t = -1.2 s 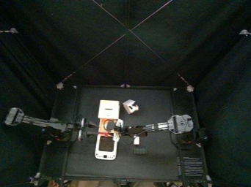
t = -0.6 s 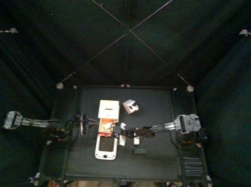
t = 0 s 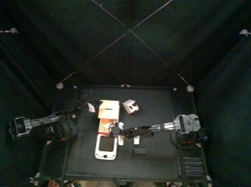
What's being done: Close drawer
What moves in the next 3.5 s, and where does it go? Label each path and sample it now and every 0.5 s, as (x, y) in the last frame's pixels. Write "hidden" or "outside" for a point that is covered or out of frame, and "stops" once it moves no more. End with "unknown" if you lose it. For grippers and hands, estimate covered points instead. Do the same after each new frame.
orange drawer with red front: (107, 126) (107, 126) (107, 126) (107, 125) (107, 122) (107, 118) (107, 114) (108, 113)
robot's left gripper: (101, 102) (107, 98) stops
robot's right gripper: (111, 135) (110, 138) (110, 138) (110, 134) (109, 127) (110, 121) stops

